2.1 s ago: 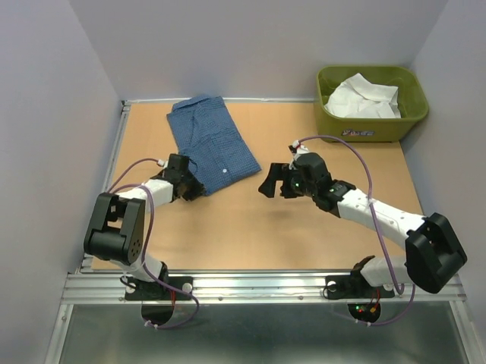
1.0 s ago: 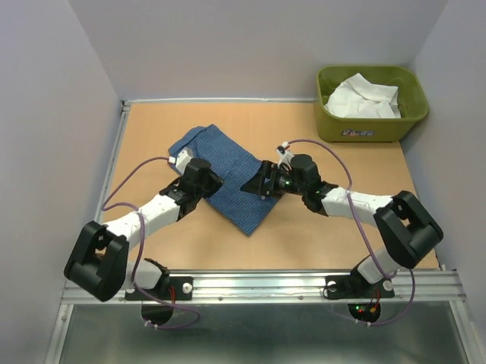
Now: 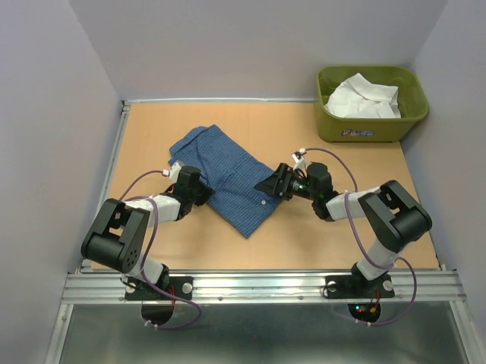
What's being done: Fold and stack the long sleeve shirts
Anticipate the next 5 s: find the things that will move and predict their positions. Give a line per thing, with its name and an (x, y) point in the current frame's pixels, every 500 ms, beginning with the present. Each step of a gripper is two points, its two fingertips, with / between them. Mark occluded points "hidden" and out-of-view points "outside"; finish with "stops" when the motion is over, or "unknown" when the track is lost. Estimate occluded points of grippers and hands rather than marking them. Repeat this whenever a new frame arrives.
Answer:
robot's left gripper: (211, 191)/(212, 190) (210, 194)/(211, 193) (210, 194)/(211, 193) (209, 196)/(210, 195) (209, 196)/(210, 196) (209, 197)/(210, 196) (209, 198)/(210, 197) (206, 196)/(208, 195) (197, 180)/(201, 177) (188, 171)/(197, 166) (189, 151)/(197, 148)
robot's right gripper: (254, 188)/(263, 192) (261, 187)/(269, 191) (268, 181)/(276, 187) (263, 155)/(269, 160) (256, 160)/(262, 167) (252, 147)/(258, 152) (220, 168)/(226, 170) (225, 174)/(233, 178) (225, 203)/(231, 202) (233, 234)/(242, 234) (244, 203)/(256, 201)

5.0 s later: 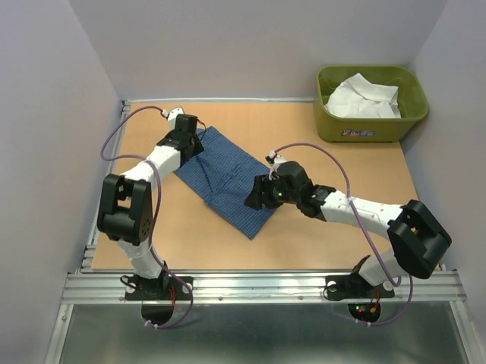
blue checked long sleeve shirt: (229, 180) (229, 180) (224, 184) (223, 182) (222, 181) (222, 180) (222, 181) (224, 182) (226, 183) (227, 185) (235, 188)
robot's left gripper: (189, 151)/(197, 148) (191, 163)/(195, 161) (178, 188)/(188, 180) (231, 179)/(257, 179) (273, 208)/(293, 222) (272, 214)/(284, 225) (273, 217)/(273, 217) (281, 209)/(281, 209) (284, 213)/(284, 213) (288, 218)/(288, 218) (259, 187)/(279, 191)
robot's right gripper: (244, 203)/(256, 201) (265, 200)/(272, 199) (271, 184)/(284, 180) (295, 160)/(321, 161) (329, 175)/(354, 183) (326, 181)/(351, 190) (311, 184)/(333, 193) (286, 182)/(302, 193) (273, 185)/(283, 196) (275, 193)/(275, 194) (279, 194)/(280, 194)

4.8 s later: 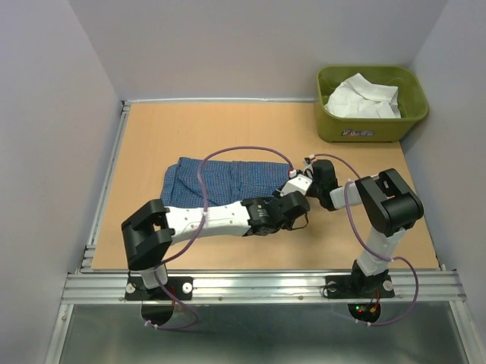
blue checked long sleeve shirt: (228, 187) (245, 189) (260, 189) (265, 188) (261, 189) (254, 190) (250, 191) (246, 192) stops
robot's left gripper: (283, 212)/(290, 216) (207, 178)/(232, 174) (190, 204)/(209, 195) (205, 205)/(214, 200) (214, 206)/(214, 206) (217, 207)/(217, 207) (218, 209)/(218, 209) (218, 210)/(218, 210) (216, 207)/(216, 207) (215, 210)/(215, 210) (216, 211)/(216, 211)
robot's right gripper: (274, 193)/(275, 194) (287, 188)/(289, 188) (301, 174)/(302, 174) (302, 165)/(304, 164) (296, 157)/(298, 156) (271, 173)/(272, 172) (244, 184)/(247, 181) (229, 199)/(239, 187) (220, 193)/(231, 182) (223, 198)/(232, 190) (228, 195)/(228, 195)

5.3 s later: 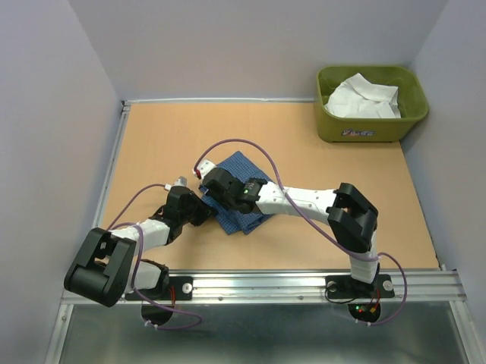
robot's left gripper: (216, 211)/(216, 211) (216, 211)/(216, 211) (198, 209)/(210, 197) (213, 179)/(215, 178) (223, 187)/(223, 187) (222, 182)/(222, 182) (234, 180)/(236, 179) (243, 220)/(244, 220) (228, 187)/(230, 186) (218, 179)/(218, 179) (214, 187)/(214, 187)
robot's right gripper: (225, 194)/(225, 194) (227, 205)/(231, 200) (223, 190)/(236, 179) (239, 195)/(243, 193) (239, 219)/(239, 219) (244, 217)/(244, 217) (271, 186)/(271, 186) (279, 205)/(279, 205) (266, 166)/(267, 166) (244, 172)/(244, 172) (255, 175)/(255, 175)

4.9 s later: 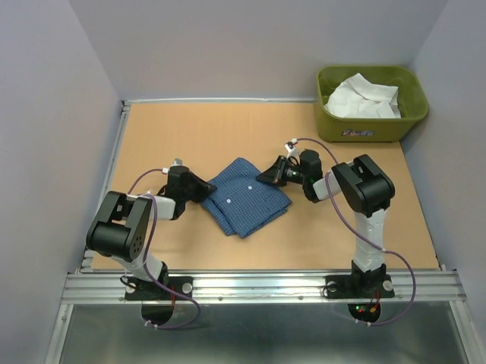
robot's left gripper: (214, 187)/(214, 187) (214, 188)/(214, 187) (214, 189)/(214, 188) (213, 188)/(214, 187) (211, 173)/(213, 171) (247, 214)/(248, 213) (236, 221)/(243, 219) (218, 213)/(232, 208) (211, 193)/(220, 189) (204, 163)/(220, 160) (206, 209)/(221, 201)
robot's right gripper: (256, 177)/(256, 177) (225, 155)/(225, 155) (227, 165)/(227, 165) (237, 156)/(237, 156) (252, 152)/(252, 152) (267, 196)/(267, 196) (275, 189)/(280, 189) (280, 195)/(287, 195) (265, 219)/(265, 219) (241, 231)/(250, 227) (278, 188)/(295, 188)

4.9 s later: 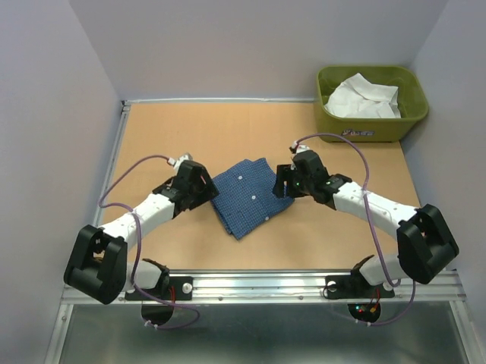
blue checked long sleeve shirt: (250, 197) (250, 197) (236, 189) (227, 183) (227, 183) (227, 183) (227, 183) (229, 186) (230, 187) (232, 189) (241, 189)
robot's left gripper: (203, 200)/(218, 192) (224, 210)/(227, 208) (204, 187)/(204, 187) (187, 174)/(208, 167) (230, 192)/(250, 200) (247, 203)/(259, 214) (252, 206)/(252, 206) (253, 207)/(253, 207) (254, 207)/(254, 207) (259, 208)/(259, 208) (229, 174)/(253, 179)
robot's right gripper: (272, 191)/(288, 190) (279, 194)/(294, 195) (273, 210)/(276, 210) (266, 192)/(283, 194) (283, 184)/(301, 192) (291, 185)/(310, 195) (291, 188)/(309, 199) (273, 192)/(288, 204) (256, 179)/(266, 192) (254, 186)/(255, 187) (258, 186)/(258, 186)

